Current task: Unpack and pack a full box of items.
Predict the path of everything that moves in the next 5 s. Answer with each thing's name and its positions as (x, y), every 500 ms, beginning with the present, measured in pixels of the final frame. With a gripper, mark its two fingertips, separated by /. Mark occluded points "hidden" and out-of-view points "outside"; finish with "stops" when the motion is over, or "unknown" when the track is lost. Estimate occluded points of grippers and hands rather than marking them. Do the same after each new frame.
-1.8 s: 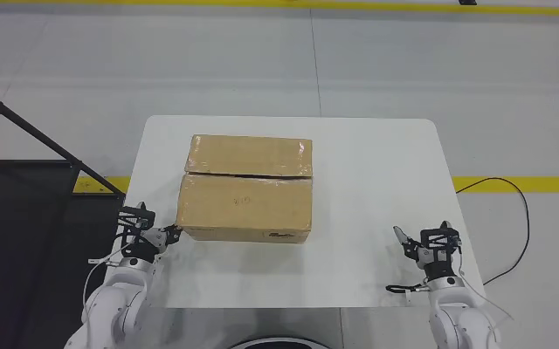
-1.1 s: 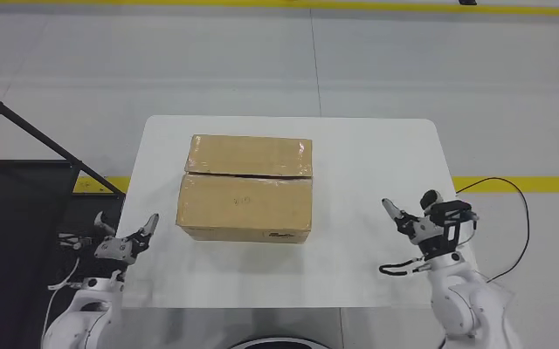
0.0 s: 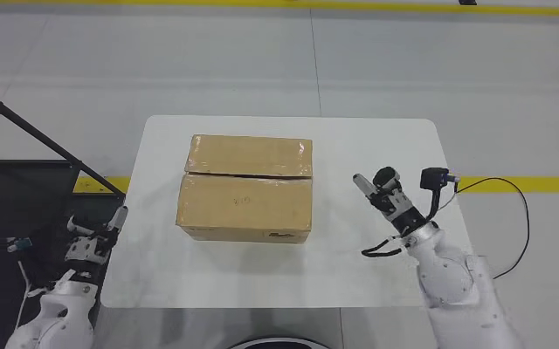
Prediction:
brown cardboard box: (246, 188) (246, 188) (246, 188) (246, 188) (246, 188) (246, 188) (246, 188) (246, 189) (245, 195) (244, 204) (244, 209)
robot's left gripper: (81, 217)/(126, 208) (116, 203)/(142, 198) (125, 199)/(143, 192) (136, 198)/(131, 182) (136, 198)/(131, 182) (136, 198)/(131, 182) (136, 198)/(131, 182) (136, 198)/(131, 182) (142, 196)/(135, 186) (155, 218)/(156, 237) (180, 249)/(164, 275)
robot's right gripper: (352, 177)/(380, 170) (348, 167)/(345, 164) (335, 178)/(333, 173) (322, 181)/(316, 181) (332, 173)/(315, 176) (328, 176)/(315, 179) (324, 175)/(313, 179) (329, 174)/(307, 178) (332, 225)/(292, 215) (303, 281)/(277, 256) (297, 285)/(273, 261)

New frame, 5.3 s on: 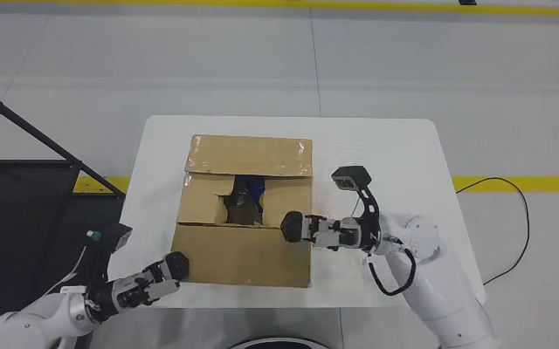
brown cardboard box: (245, 210) (245, 210) (245, 210) (246, 210) (249, 208) (249, 208) (249, 207) (250, 201) (249, 195) (247, 192) (244, 199)
robot's left gripper: (186, 259)/(174, 287) (184, 259)/(182, 287) (186, 253)/(184, 279) (189, 258)/(183, 284) (191, 259)/(184, 285) (189, 259)/(183, 284) (168, 249)/(165, 269) (184, 265)/(178, 278) (190, 263)/(182, 265) (186, 266)/(186, 266) (184, 280)/(184, 280)
robot's right gripper: (316, 241)/(281, 225) (326, 179)/(288, 187) (310, 179)/(284, 195) (299, 173)/(286, 197) (305, 155)/(295, 179) (299, 136)/(293, 158) (293, 125)/(291, 146) (287, 118)/(290, 139) (287, 117)/(294, 135) (282, 115)/(294, 132) (278, 109)/(294, 124)

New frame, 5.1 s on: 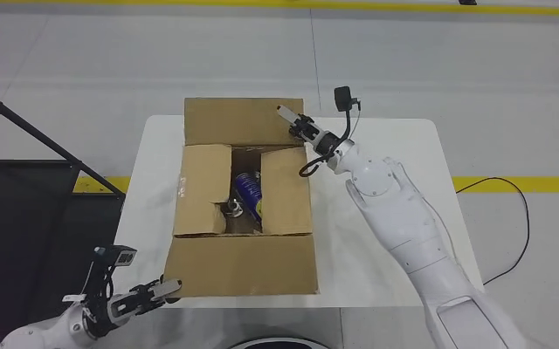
brown cardboard box: (244, 201) (242, 206) (241, 211) (240, 216) (239, 215) (239, 208) stops
robot's left gripper: (182, 281)/(182, 281) (178, 279)/(178, 279) (182, 279)/(168, 282) (148, 263)/(123, 270) (138, 256)/(110, 264) (133, 250)/(109, 260) (124, 242)/(102, 255) (129, 236)/(112, 242) (158, 237)/(143, 243) (168, 234)/(154, 240) (159, 232)/(141, 238)
robot's right gripper: (278, 107)/(294, 122) (271, 106)/(290, 120) (269, 106)/(289, 121) (268, 113)/(287, 130) (271, 114)/(290, 133) (271, 89)/(283, 104) (259, 95)/(265, 111) (237, 126)/(245, 142) (236, 140)/(244, 164) (227, 153)/(238, 177) (218, 154)/(230, 179)

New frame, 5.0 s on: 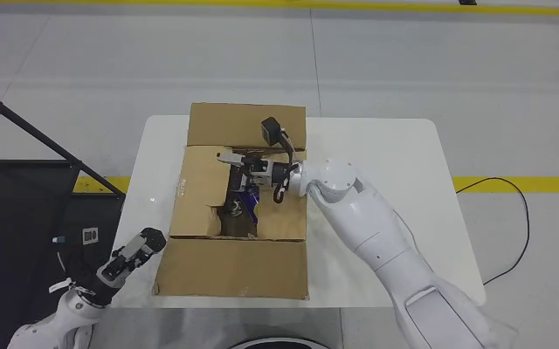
brown cardboard box: (241, 204) (241, 204) (241, 204) (242, 204) (239, 203) (233, 202) stops
robot's left gripper: (159, 232)/(141, 238) (157, 235)/(136, 243) (162, 238)/(142, 249) (140, 235)/(119, 247) (84, 229)/(51, 237) (66, 231)/(26, 243) (38, 235)/outside (33, 237)/outside (36, 237)/outside (36, 238)/outside (39, 234)/outside
robot's right gripper: (218, 154)/(230, 179) (210, 154)/(222, 180) (200, 132)/(210, 157) (185, 129)/(197, 154) (158, 136)/(178, 154) (136, 158)/(164, 170) (124, 171)/(155, 178) (123, 181)/(154, 189) (116, 199)/(154, 199) (117, 202)/(156, 201) (114, 193)/(153, 191)

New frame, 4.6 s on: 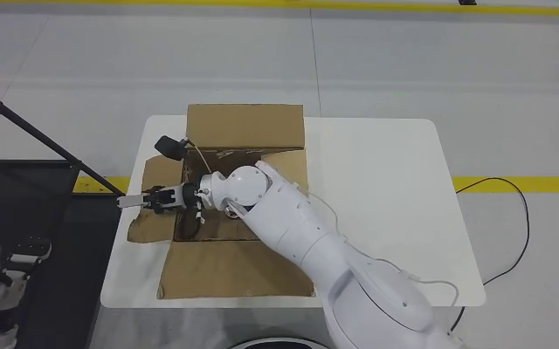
robot's left gripper: (37, 237)/outside (40, 231)/outside (66, 205)/outside (139, 197)/(94, 205) (214, 218)/(204, 229) (218, 218)/(211, 229) (245, 199)/(248, 193) (247, 203)/(254, 193) (229, 183)/(232, 172) (252, 193)/(267, 178) (248, 203)/(264, 190)
robot's right gripper: (117, 202)/(156, 201) (113, 188)/(150, 185) (140, 164)/(161, 159) (194, 155)/(196, 146) (258, 193)/(256, 168) (267, 192)/(264, 168) (300, 193)/(292, 164) (302, 189)/(294, 162) (306, 185)/(295, 159) (323, 192)/(308, 163) (325, 194)/(309, 166)

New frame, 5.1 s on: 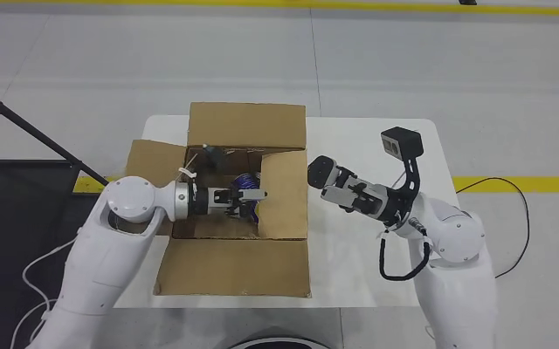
robot's left gripper: (250, 205)/(265, 193) (257, 209)/(270, 195) (259, 200)/(267, 183) (279, 180)/(285, 165) (310, 176)/(326, 163) (326, 190)/(351, 180) (327, 199)/(359, 187) (325, 199)/(358, 185) (330, 190)/(362, 178) (286, 147)/(308, 129) (200, 133)/(203, 112)
robot's right gripper: (325, 194)/(309, 166) (329, 197)/(313, 168) (330, 199)/(313, 169) (345, 195)/(328, 162) (379, 207)/(360, 168) (419, 223)/(397, 180) (423, 226)/(400, 186) (427, 225)/(402, 185) (417, 226)/(398, 184) (351, 218)/(358, 175) (278, 198)/(299, 164)

